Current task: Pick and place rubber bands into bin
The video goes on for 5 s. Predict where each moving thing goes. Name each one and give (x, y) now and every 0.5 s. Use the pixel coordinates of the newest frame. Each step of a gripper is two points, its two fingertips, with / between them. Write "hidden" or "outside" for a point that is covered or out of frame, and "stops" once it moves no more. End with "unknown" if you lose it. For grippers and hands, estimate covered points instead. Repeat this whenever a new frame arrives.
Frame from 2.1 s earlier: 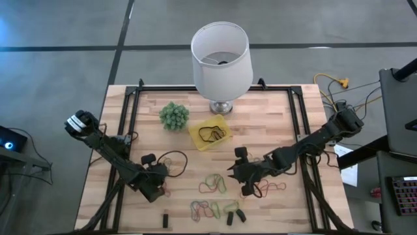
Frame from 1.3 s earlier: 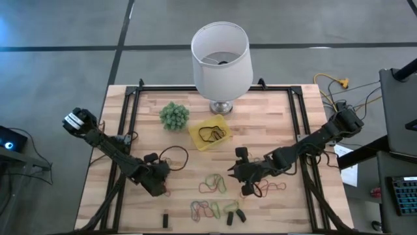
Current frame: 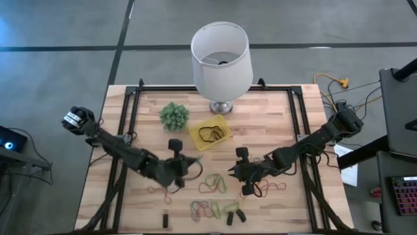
green rubber band: (199, 159) (203, 151) (207, 143) (210, 134) stops
green rubber band: (222, 185) (222, 185) (222, 185) (222, 185) (222, 185) (222, 185) (222, 185) (222, 181) (219, 162) (216, 143) (214, 132)
robot's left gripper: (196, 158)/(196, 158) (205, 136)/(205, 136) (207, 135)/(208, 137) (207, 141)/(208, 145) (199, 161)/(199, 166) (194, 164)/(195, 169) (194, 164)/(195, 169) (194, 164)/(195, 169) (194, 166)/(194, 171) (189, 174)/(189, 179) (188, 175)/(188, 180)
robot's right gripper: (229, 174)/(229, 171) (229, 174)/(229, 171) (229, 174)/(229, 171) (231, 174)/(230, 171) (224, 181)/(224, 177) (222, 181)/(221, 175) (220, 180)/(220, 175) (224, 177)/(224, 175) (223, 170)/(223, 170) (215, 137)/(215, 137) (215, 119)/(215, 119)

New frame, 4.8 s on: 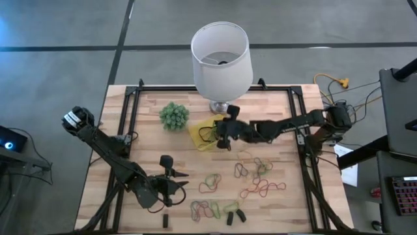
robot's left gripper: (188, 175)/(188, 181) (188, 175)/(188, 180) (188, 175)/(188, 180) (184, 173)/(184, 178) (175, 166)/(176, 171) (173, 166)/(174, 170) (172, 167)/(173, 171) (173, 171)/(174, 174) (172, 170)/(173, 174) (172, 169)/(172, 169) (177, 168)/(177, 168)
robot's right gripper: (214, 122)/(214, 121) (214, 121)/(214, 121) (215, 128)/(217, 122) (216, 130)/(217, 123) (215, 157)/(214, 149) (219, 178)/(217, 170) (220, 181)/(218, 174) stops

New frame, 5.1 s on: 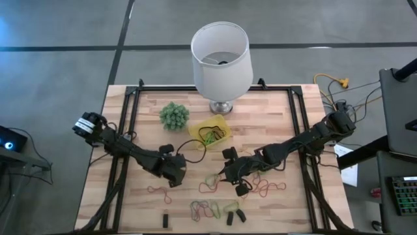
yellow rubber band: hidden hidden (201, 152) (212, 137) stops
robot's left gripper: (179, 166)/(179, 166) (192, 160)/(192, 160) (203, 140)/(203, 140) (206, 125)/(206, 125) (207, 126)/(207, 126) (207, 126)/(208, 130) (200, 151)/(201, 156) (193, 164)/(193, 170) stops

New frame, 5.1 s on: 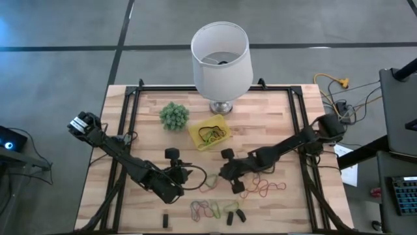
red rubber band: (209, 185) (212, 163) (214, 138) (214, 132) stops
robot's left gripper: (191, 164)/(192, 169) (191, 164)/(192, 169) (191, 164)/(192, 169) (191, 164)/(192, 169) (191, 164)/(192, 169) (191, 164)/(192, 169) (191, 166)/(192, 171) (190, 171)/(190, 177) (168, 183)/(167, 189) (163, 189)/(163, 194) (164, 189)/(163, 194)
robot's right gripper: (219, 175)/(219, 175) (216, 155)/(216, 155) (213, 128)/(213, 128) (214, 117)/(214, 117) (214, 119)/(214, 119) (219, 126)/(219, 126) (218, 130)/(219, 125) (219, 135)/(219, 129) (220, 157)/(219, 150) (221, 172)/(219, 166) (221, 172)/(219, 166)

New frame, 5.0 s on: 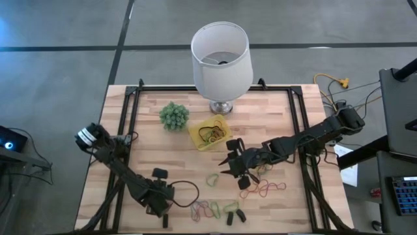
red rubber band: hidden hidden hidden hidden (184, 180) (192, 166) (199, 144) (213, 134) stops
robot's left gripper: (164, 189)/(163, 194) (163, 190)/(162, 194) (164, 193)/(164, 193) (174, 186)/(174, 186) (186, 172)/(186, 172) (192, 159)/(192, 159) (197, 135)/(197, 135) (207, 127)/(207, 127) (209, 131)/(209, 131) (210, 131)/(211, 135) (204, 157)/(204, 162)
robot's right gripper: (221, 172)/(219, 166) (223, 172)/(222, 166) (224, 171)/(223, 167) (224, 171)/(223, 167) (224, 171)/(223, 167) (224, 171)/(223, 168) (224, 171)/(223, 168) (224, 171)/(223, 168) (224, 171)/(223, 168) (224, 171)/(224, 168) (221, 181)/(220, 178)

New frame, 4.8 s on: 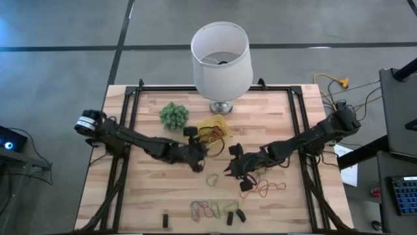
green rubber band: (212, 180) (212, 180) (212, 180) (212, 180) (211, 172) (209, 153) (207, 134) stops
robot's left gripper: (208, 143)/(208, 148) (196, 169)/(196, 174) (186, 172)/(186, 178) (185, 173)/(185, 178) (181, 170)/(182, 176) (180, 170)/(180, 176) (180, 170)/(180, 176) (180, 173)/(181, 178) (171, 196)/(170, 202) (164, 209)/(162, 214) (163, 215)/(160, 220)
robot's right gripper: (225, 176)/(224, 173) (217, 185)/(216, 183) (212, 188)/(211, 185) (213, 186)/(213, 186) (212, 172)/(212, 172) (209, 142)/(209, 142) (211, 127)/(211, 127) (212, 131)/(212, 127) (214, 154)/(213, 148) (219, 167)/(218, 163) (219, 167)/(219, 164)

